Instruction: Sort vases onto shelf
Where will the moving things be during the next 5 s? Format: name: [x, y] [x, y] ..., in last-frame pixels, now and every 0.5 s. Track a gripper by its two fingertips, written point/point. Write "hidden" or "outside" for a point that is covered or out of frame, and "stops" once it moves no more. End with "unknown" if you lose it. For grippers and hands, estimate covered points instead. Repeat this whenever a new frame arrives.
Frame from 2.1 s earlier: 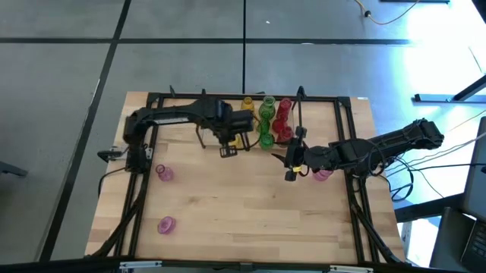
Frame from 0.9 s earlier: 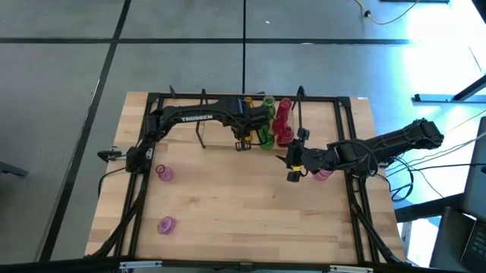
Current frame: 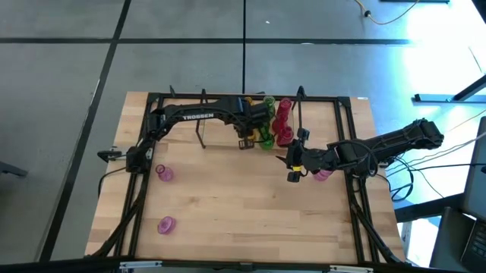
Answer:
robot's left gripper: [247, 128]/[248, 131] [250, 126]/[251, 132] [251, 123]/[252, 129] [230, 130]/[231, 136] [187, 146]/[188, 153] [178, 149]/[179, 155] [198, 168]/[199, 174] [206, 171]/[206, 177] stops
robot's right gripper: [276, 156]/[279, 147] [276, 156]/[279, 147] [276, 156]/[279, 147] [276, 161]/[277, 152] [272, 161]/[274, 152] [280, 162]/[282, 153] [312, 165]/[317, 158] [327, 162]/[332, 157] [328, 170]/[337, 162] [325, 169]/[334, 162] [324, 164]/[332, 158]

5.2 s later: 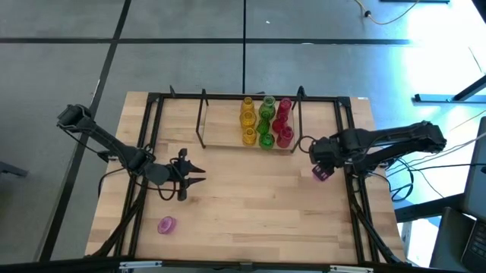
pink glass vase: [322, 172] [322, 172] [321, 172] [319, 170] [318, 170] [317, 169] [294, 171] [278, 177] [253, 184] [244, 187] [245, 187]
robot's right gripper: [325, 169]/[333, 162] [326, 170]/[332, 164] [324, 169]/[328, 165] [321, 169]/[328, 161] [321, 167]/[326, 161] [320, 166]/[323, 162] [301, 169]/[303, 165] [286, 175]/[287, 171] [260, 182]/[260, 177] [249, 185]/[249, 180] [246, 187]/[246, 177]

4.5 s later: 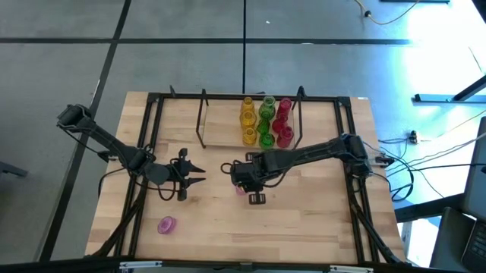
pink glass vase: [244, 187] [245, 187] [246, 187] [246, 187] [245, 187] [242, 183] [234, 174] [233, 153] [232, 131] [232, 113] [234, 112]
robot's right gripper: [249, 185]/[249, 180] [246, 187]/[246, 177] [249, 189]/[248, 177] [246, 190]/[246, 178] [243, 184]/[244, 178] [242, 181]/[242, 176] [232, 173]/[233, 168] [227, 148]/[228, 143] [230, 119]/[232, 114] [230, 107]/[232, 103] [230, 108]/[232, 105]

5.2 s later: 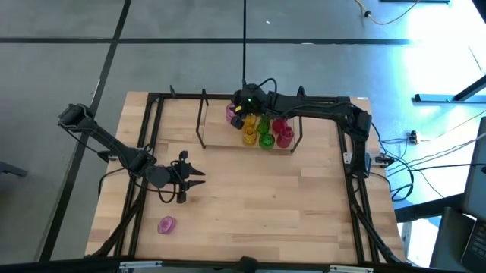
robot's left gripper: [206, 176]/[206, 182] [206, 176]/[206, 182] [206, 176]/[206, 182] [206, 176]/[206, 182] [206, 176]/[206, 182] [207, 174]/[207, 181] [192, 161]/[194, 170] [168, 168]/[171, 176] [164, 171]/[167, 179] stops
robot's right gripper: [231, 107]/[233, 103] [230, 104]/[232, 100] [230, 104]/[233, 101] [229, 105]/[233, 98] [230, 102]/[235, 94] [241, 142]/[242, 133] [255, 169]/[254, 159] [265, 182]/[265, 172] stops

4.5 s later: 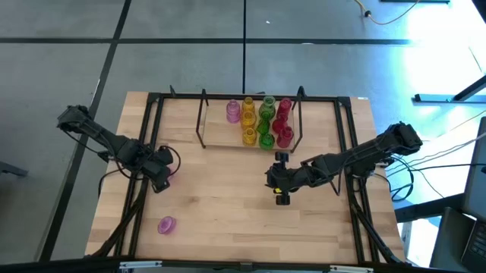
pink glass vase: [165, 173] [168, 174] [172, 175] [175, 176] hidden hidden hidden [231, 126] stops
robot's left gripper: [162, 170]/[165, 177] [163, 172]/[166, 180] [164, 175]/[165, 177] [172, 172]/[172, 173] [194, 157]/[194, 158] [215, 137]/[215, 138] [222, 122]/[222, 123] [229, 123]/[229, 124] [231, 123]/[231, 125] [235, 121]/[235, 124] [235, 118]/[235, 124]

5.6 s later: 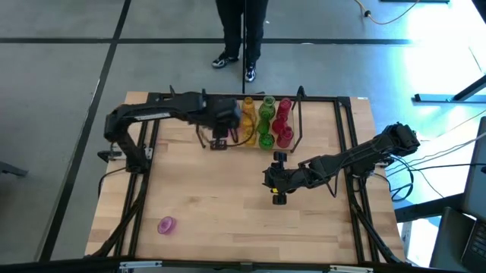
pink glass vase: [166, 225] [166, 225] [166, 225] [166, 225] [166, 225] [166, 225] [166, 225] [173, 227] [187, 212] [212, 169] [227, 147]
robot's left gripper: [228, 124]/[228, 131] [204, 157]/[204, 165] [180, 187]/[180, 196] [162, 195]/[165, 203] [161, 215]/[164, 221] [161, 219]/[164, 225] [161, 220]/[164, 225] [166, 220]/[167, 221] [181, 205]/[181, 205] [205, 163]/[205, 164] [225, 137]/[225, 138]

